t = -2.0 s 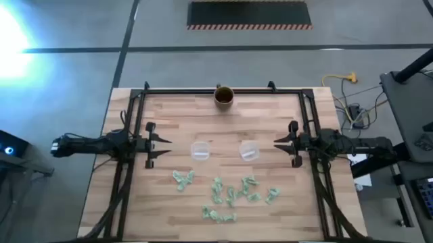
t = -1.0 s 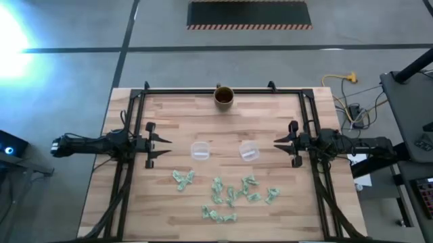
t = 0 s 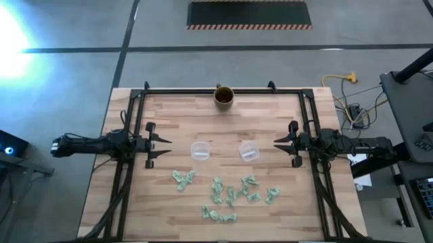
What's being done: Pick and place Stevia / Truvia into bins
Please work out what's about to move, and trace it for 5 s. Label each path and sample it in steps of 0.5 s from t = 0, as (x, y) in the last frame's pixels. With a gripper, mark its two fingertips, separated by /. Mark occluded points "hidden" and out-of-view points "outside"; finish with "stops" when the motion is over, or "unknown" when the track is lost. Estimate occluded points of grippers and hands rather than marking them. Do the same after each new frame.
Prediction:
robot's left gripper: (173, 144)/(172, 151) (173, 144)/(172, 151) (173, 144)/(172, 151) (173, 144)/(172, 151) (173, 144)/(172, 151) (172, 142)/(171, 148) (172, 143)/(171, 149) (182, 161)/(180, 166) (180, 171)/(179, 177) stops
robot's right gripper: (274, 145)/(274, 143) (274, 145)/(274, 143) (274, 145)/(274, 143) (274, 145)/(274, 143) (274, 145)/(274, 142) (281, 137)/(280, 134) (276, 140)/(276, 137) (270, 146)/(269, 143) (268, 148)/(267, 145) stops

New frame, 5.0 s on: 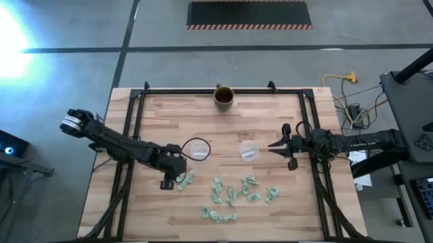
green sweetener packet: (178, 176) hidden hidden hidden (196, 153) (202, 151) stops
robot's left gripper: (180, 169)/(179, 175) (179, 173)/(177, 178) (178, 176)/(177, 178) (179, 175)/(179, 175) (198, 151)/(198, 151) (203, 146)/(203, 146) (203, 143)/(203, 148) (198, 151)/(198, 156) (195, 153)/(195, 158) (193, 154)/(193, 160) (193, 156)/(193, 161)
robot's right gripper: (268, 150)/(268, 147) (268, 150)/(268, 147) (268, 150)/(268, 147) (268, 150)/(268, 147) (268, 150)/(268, 147) (268, 150)/(267, 147) (269, 154)/(268, 151) (267, 164)/(266, 161) (259, 182)/(258, 180) (254, 183)/(254, 181) (252, 183)/(252, 180)

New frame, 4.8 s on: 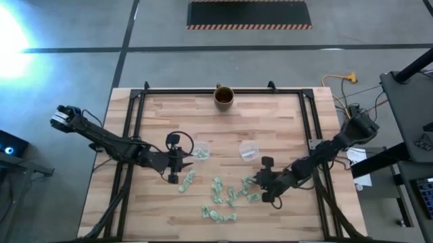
green sweetener packet: (253, 182) (253, 182) (252, 182) (252, 175) (252, 163) (250, 151) (247, 153) stops
robot's left gripper: (193, 155)/(193, 161) (192, 156)/(192, 161) (192, 155)/(192, 160) (192, 155)/(192, 160) (192, 155)/(192, 161) (192, 155)/(192, 161) (191, 160)/(191, 166) (186, 174)/(185, 179) stops
robot's right gripper: (253, 181)/(253, 179) (251, 184)/(251, 181) (252, 184)/(252, 182) (251, 182)/(251, 182) (250, 157)/(250, 157) (249, 147)/(249, 147) (248, 151)/(249, 146) (251, 158)/(251, 152) stops

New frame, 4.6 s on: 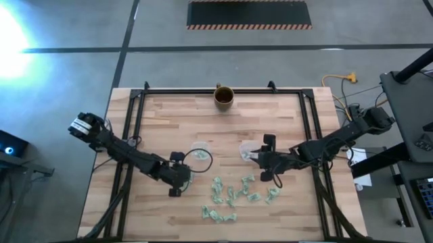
green sweetener packet: (190, 177) (191, 177) (191, 177) (192, 177) (192, 177) (193, 178) (192, 178) hidden hidden (204, 148) (202, 152)
robot's left gripper: (188, 174)/(188, 179) (188, 174)/(188, 180) (188, 174)/(187, 179) (190, 175)/(189, 180) (190, 173)/(190, 178) (193, 176)/(192, 181) (193, 179)/(193, 180) (201, 180)/(201, 180) (203, 153)/(203, 153) (203, 150)/(203, 150) (199, 148)/(199, 152)
robot's right gripper: (251, 157)/(251, 153) (251, 157)/(251, 153) (251, 157)/(251, 153) (251, 157)/(251, 153) (251, 157)/(251, 153) (251, 157)/(251, 154) (251, 157)/(251, 154) (251, 157)/(251, 154) (251, 157)/(251, 154) (251, 156)/(251, 154) (251, 166)/(251, 163)

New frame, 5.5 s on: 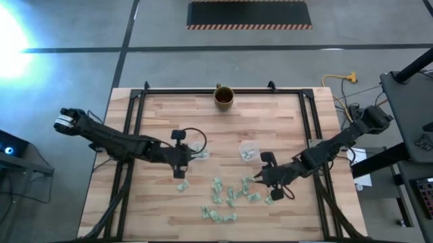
green sweetener packet: (248, 179) (248, 179) (248, 179) (248, 177) (248, 168) (249, 159) (249, 150) stops
robot's left gripper: (195, 151)/(195, 155) (195, 153)/(195, 157) (195, 153)/(195, 157) (195, 153)/(195, 157) (195, 153)/(195, 157) (195, 153)/(195, 157) (195, 154)/(195, 157) (195, 154)/(195, 157) (190, 164)/(190, 168) (184, 180)/(184, 183) (181, 186)/(181, 189)
robot's right gripper: (255, 181)/(254, 178) (251, 181)/(251, 176) (249, 182)/(248, 175) (249, 180)/(249, 176) (250, 178)/(249, 177) (249, 165)/(249, 165) (250, 148)/(250, 147) (250, 148)/(251, 145) (251, 152)/(253, 146) stops

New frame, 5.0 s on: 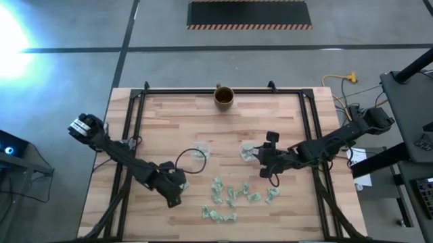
green sweetener packet: (183, 186) (183, 186) (185, 187) (185, 188) (191, 172) (199, 153) (202, 146) stops
robot's left gripper: (181, 186)/(181, 189) (181, 185)/(181, 189) (183, 187)/(184, 191) (183, 188)/(183, 189) (192, 175)/(192, 175) (197, 148)/(197, 148) (198, 147)/(198, 147) (198, 145)/(199, 148) stops
robot's right gripper: (253, 153)/(254, 149) (253, 153)/(254, 149) (253, 153)/(254, 150) (253, 153)/(254, 150) (253, 153)/(254, 150) (253, 153)/(254, 150) (254, 153)/(254, 150) (254, 153)/(254, 151) (255, 174)/(255, 171) (265, 191)/(264, 188) (273, 196)/(272, 193)

